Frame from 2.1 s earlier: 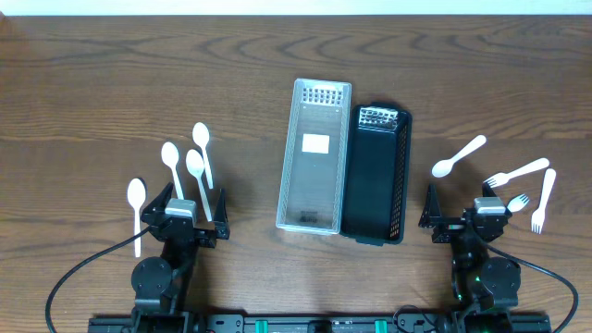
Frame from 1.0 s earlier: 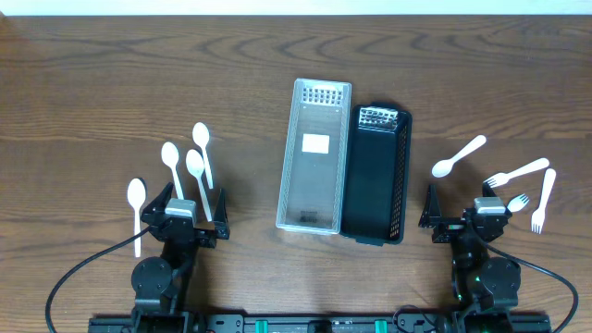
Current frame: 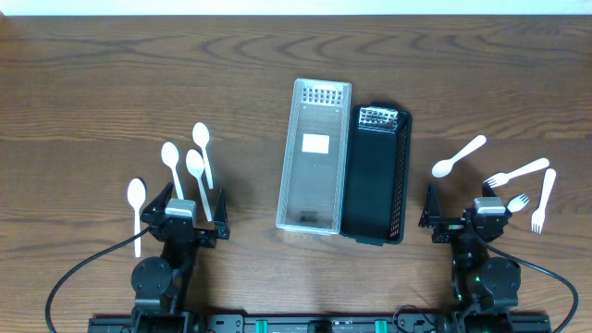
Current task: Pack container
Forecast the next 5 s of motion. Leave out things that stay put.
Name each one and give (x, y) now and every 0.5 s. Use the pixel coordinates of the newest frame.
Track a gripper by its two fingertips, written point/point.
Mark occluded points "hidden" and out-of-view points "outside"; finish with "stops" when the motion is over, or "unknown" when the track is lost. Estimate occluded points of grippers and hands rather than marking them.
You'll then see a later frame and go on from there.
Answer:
white wide-handled spoon: (459, 156) (459, 156) (459, 156) (459, 156) (459, 156) (458, 156) (458, 155) (457, 155) (435, 151) (386, 142) (370, 177)
robot's left gripper: (173, 184)/(222, 191) (173, 185)/(222, 190) (166, 170)/(216, 168) (155, 158)/(208, 155) stops
robot's right gripper: (432, 184)/(482, 184) (432, 183)/(481, 185) (432, 177)/(477, 185) (440, 154)/(489, 170) (452, 140)/(485, 172) (444, 133)/(471, 165) (449, 141)/(470, 166) (455, 153)/(457, 156) (452, 127)/(454, 129) (382, 139)/(385, 140) (358, 163)/(374, 166)

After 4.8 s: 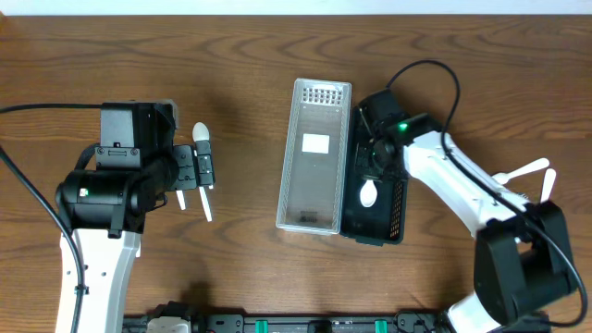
white wide-handled spoon: (372, 174) (368, 182) (367, 183) (365, 183) stops
white plastic fork: (516, 173) (516, 173) (516, 173) (516, 173) (516, 173) (516, 173) (516, 173) (516, 173) (515, 172) (499, 157) (429, 120)
robot's right gripper: (366, 170)/(372, 171) (386, 125)/(396, 128) (423, 143)/(424, 144) (403, 139)/(406, 140) (431, 146)/(438, 150) (503, 144)/(522, 171) (511, 156)/(529, 183) (497, 167)/(515, 192) (492, 174)/(500, 183) (488, 172)/(495, 179) (402, 132)/(411, 135)

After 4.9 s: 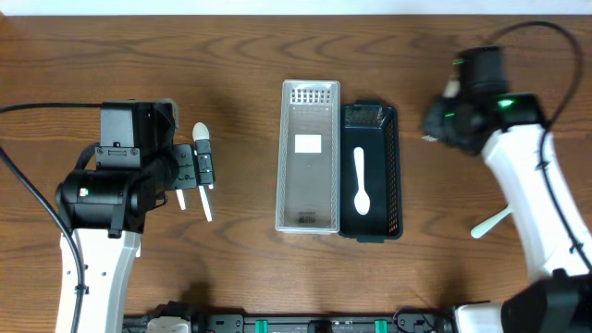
white plastic fork: (444, 109) (371, 162) (378, 175) stops
pale mint plastic fork: (500, 216) (500, 216) (500, 216) (500, 216) (500, 216) (500, 216) (500, 215) (497, 212) (482, 191) (442, 185) (396, 183)
robot's right gripper: (428, 123)/(437, 127) (362, 176)/(375, 179) (390, 131)/(411, 140) (505, 158)/(526, 183) (514, 181)/(536, 208) (500, 191)/(522, 216) (503, 192)/(521, 211) (508, 198)/(516, 207) (492, 181)/(499, 187) (397, 139)/(406, 142) (368, 153)/(391, 156)

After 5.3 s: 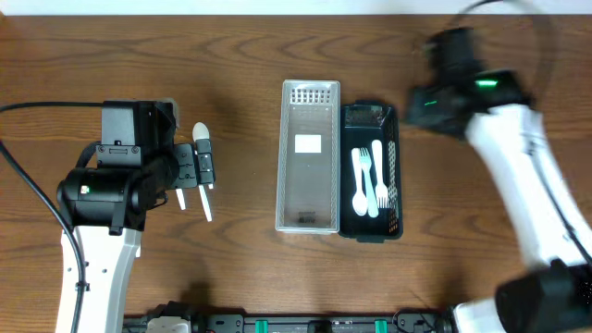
white plastic fork: hidden hidden (543, 201) (542, 199) (536, 191) (512, 165) (420, 122) (364, 148) (362, 158) stops
robot's left gripper: (155, 157)/(207, 154) (155, 157)/(207, 154) (155, 157)/(207, 154) (155, 157)/(207, 154) (155, 157)/(207, 154) (155, 157)/(207, 154) (155, 157)/(207, 154) (155, 157)/(207, 154) (155, 158)/(207, 155) (160, 159)/(207, 154) (117, 194)/(159, 175)
robot's right gripper: (414, 110)/(439, 117) (570, 152)/outside (549, 190)/(584, 220) (535, 197)/(562, 220) (544, 207)/(546, 209) (517, 155)/(520, 157) (394, 127)/(397, 128) (355, 153)/(375, 153) (403, 83)/(435, 88) (476, 118)/(512, 130) (470, 133)/(504, 144)

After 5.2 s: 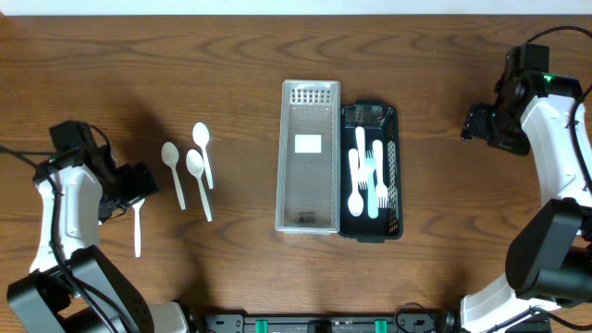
white thin-handled spoon: (137, 216) (137, 216) (137, 216) (140, 214) (144, 200) (209, 154) (283, 146) (308, 165) (312, 170) stops
robot's left gripper: (111, 209)/(152, 187) (118, 213)/(156, 192) (128, 213)/(152, 201) (139, 209)/(143, 207) (143, 211)/(143, 210) (204, 124)/(205, 124) (303, 138)/(304, 139) (294, 146)/(319, 153) (170, 119)/(212, 114) (134, 168)/(175, 154) (144, 179)/(183, 166)

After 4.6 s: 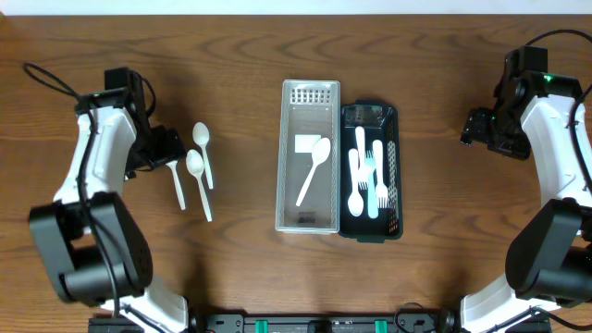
white thin-handled spoon: (174, 175) (174, 175) (172, 176) (167, 182) (166, 185) (167, 180) (167, 177) (167, 177) (167, 177) (168, 176) (171, 174)
robot's left gripper: (137, 173)/(177, 159) (146, 181)/(184, 169) (159, 179)/(174, 174) (165, 177)/(168, 176) (166, 178)/(166, 177) (181, 135)/(182, 135) (148, 137)/(169, 130) (149, 162)/(169, 149) (163, 173)/(179, 161) (166, 177)/(178, 167) (172, 173)/(173, 172)

